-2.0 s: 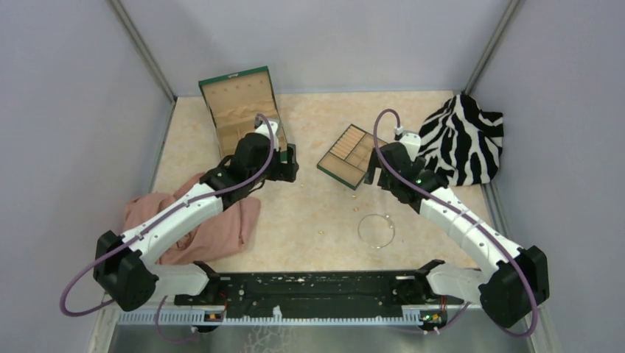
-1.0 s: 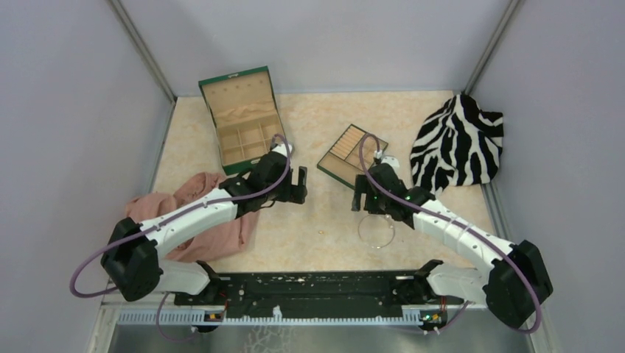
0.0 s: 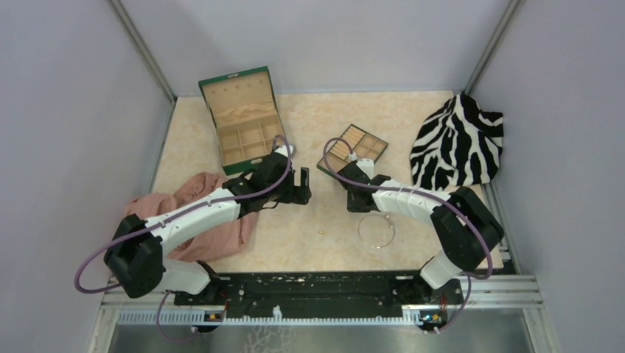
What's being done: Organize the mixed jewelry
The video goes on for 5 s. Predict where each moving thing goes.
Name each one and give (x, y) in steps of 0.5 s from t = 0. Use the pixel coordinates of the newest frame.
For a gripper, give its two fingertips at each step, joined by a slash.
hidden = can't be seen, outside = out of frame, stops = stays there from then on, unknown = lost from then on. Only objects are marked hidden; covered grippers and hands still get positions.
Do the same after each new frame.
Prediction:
small gold earring: hidden hidden hidden hidden hidden hidden hidden (351, 205) (348, 194) (351, 183) (358, 166)
robot's right gripper: (354, 207)/(358, 207) (355, 205)/(357, 205) (354, 205)/(360, 205) (350, 207)/(358, 206) (350, 209)/(357, 208) (349, 208)/(355, 207) (352, 208)/(353, 208) (352, 198)/(353, 198) (349, 192)/(350, 192) (350, 183)/(351, 184) (358, 160)/(359, 160)

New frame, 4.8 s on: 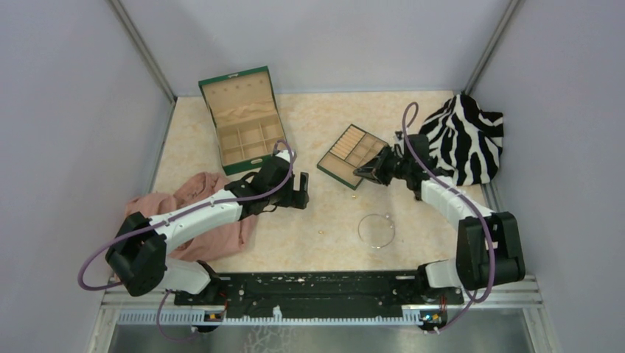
small gold earring: (355, 174) (364, 150) (368, 141) (368, 143) (370, 145) hidden hidden hidden hidden hidden hidden
robot's right gripper: (355, 172)/(355, 173) (366, 149)/(366, 150) (370, 139)/(370, 140) (368, 142)/(369, 143) (368, 142)/(371, 143) (361, 152)/(366, 154) (355, 199)/(364, 199) (350, 199)/(359, 199) (353, 196)/(356, 196) (354, 195)/(355, 195) (350, 184)/(350, 184)

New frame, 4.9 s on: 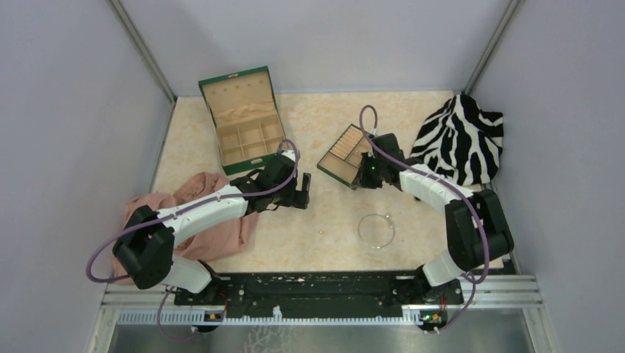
small gold earring: (353, 186) (342, 181) (332, 175) (332, 169) (335, 164) (341, 150) (350, 132) hidden hidden hidden (362, 152)
robot's left gripper: (282, 196)/(308, 200) (282, 195)/(308, 200) (282, 194)/(308, 199) (282, 193)/(308, 198) (282, 191)/(307, 196) (273, 181)/(300, 186) (270, 181)/(297, 186) (268, 182)/(295, 187) (268, 182)/(295, 188) (258, 180)/(285, 180) (244, 177)/(271, 172)
robot's right gripper: (351, 185)/(352, 185) (334, 181)/(334, 181) (330, 170)/(330, 170) (331, 167)/(331, 167) (334, 165)/(334, 165) (321, 128)/(321, 128) (359, 148)/(360, 148) (363, 148)/(363, 148) (360, 146)/(364, 146) (342, 172)/(352, 170) (316, 231)/(328, 224)

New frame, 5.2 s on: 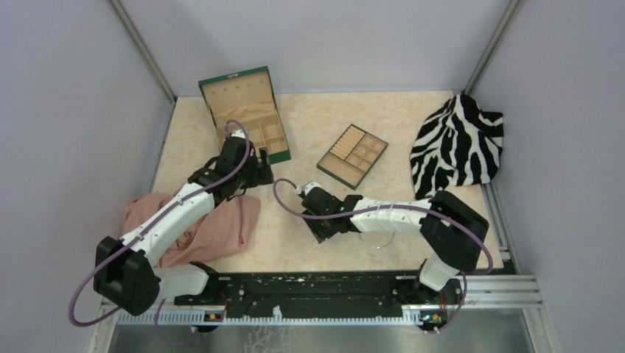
robot's left gripper: (245, 179)/(271, 175) (246, 181)/(273, 176) (247, 182)/(273, 177) (247, 182)/(273, 177) (247, 182)/(273, 177) (247, 182)/(273, 177) (252, 184)/(277, 180) (266, 187)/(292, 188) (287, 189)/(307, 191) (296, 187)/(306, 188) (300, 185)/(303, 186)
robot's right gripper: (317, 235)/(328, 227) (316, 235)/(324, 229) (319, 232)/(321, 231) (323, 220)/(324, 219) (348, 177)/(349, 177) (359, 167)/(360, 167) (361, 166)/(364, 166) (361, 162)/(371, 162) (377, 159)/(389, 161) (380, 162)/(393, 164) (380, 163)/(393, 165)

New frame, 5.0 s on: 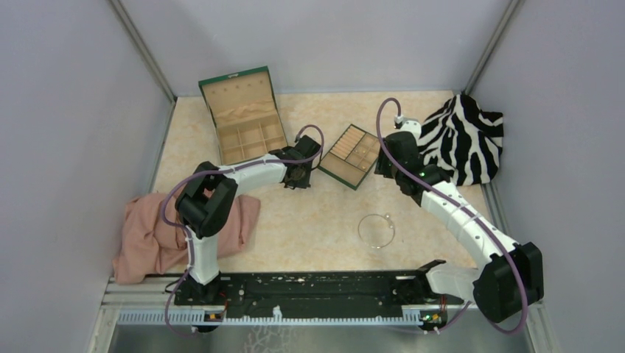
robot's left gripper: (300, 185)/(303, 186) (304, 185)/(305, 185) (330, 162)/(330, 162) (356, 162)/(356, 162) (365, 163)/(366, 163) (364, 158)/(373, 160) (329, 140)/(348, 146) (309, 153)/(328, 162) (319, 159)/(335, 168) (322, 163)/(332, 168) (315, 165)/(315, 165)
robot's right gripper: (380, 163)/(393, 165) (380, 163)/(393, 165) (384, 164)/(397, 166) (396, 166)/(409, 169) (401, 172)/(415, 174) (403, 173)/(417, 175) (396, 173)/(409, 177) (388, 173)/(401, 177) stops

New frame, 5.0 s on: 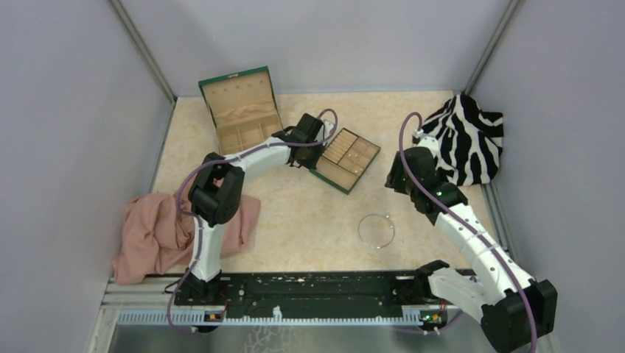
green jewelry tray with compartments: (345, 160) (341, 176) (340, 179) (340, 179) (340, 179) (341, 182) (342, 191) (320, 180) (286, 151) (261, 138) (250, 134)
thin silver bangle: (376, 230) (376, 230) (376, 230) (376, 230) (376, 230) (376, 233) (379, 246) (381, 255) stops
small gold earring: (355, 156) (351, 173) (351, 176) (351, 176) (351, 176) (351, 179) (352, 192) (330, 182) (299, 155) (274, 140) (262, 134)
small gold earring: (355, 157) (350, 174) (350, 177) (350, 177) (350, 177) (350, 180) (351, 192) (329, 183) (298, 156) (273, 141) (261, 135)
small gold earring: (352, 169) (348, 186) (347, 189) (347, 189) (347, 189) (346, 192) (341, 203) (319, 192) (285, 166) (261, 151) (249, 146)
small gold earring: (355, 170) (349, 187) (348, 190) (348, 190) (348, 190) (347, 193) (342, 204) (320, 194) (286, 168) (262, 153) (250, 148)
robot's left gripper: (314, 165)/(314, 165) (307, 178)/(307, 178) (300, 164)/(311, 170) (295, 185)/(316, 184) (302, 195)/(320, 192) (310, 197)/(322, 194) (309, 193)/(309, 193) (288, 184)/(288, 184) (254, 149)/(254, 149) (226, 141)/(226, 141) (216, 138)/(216, 138)

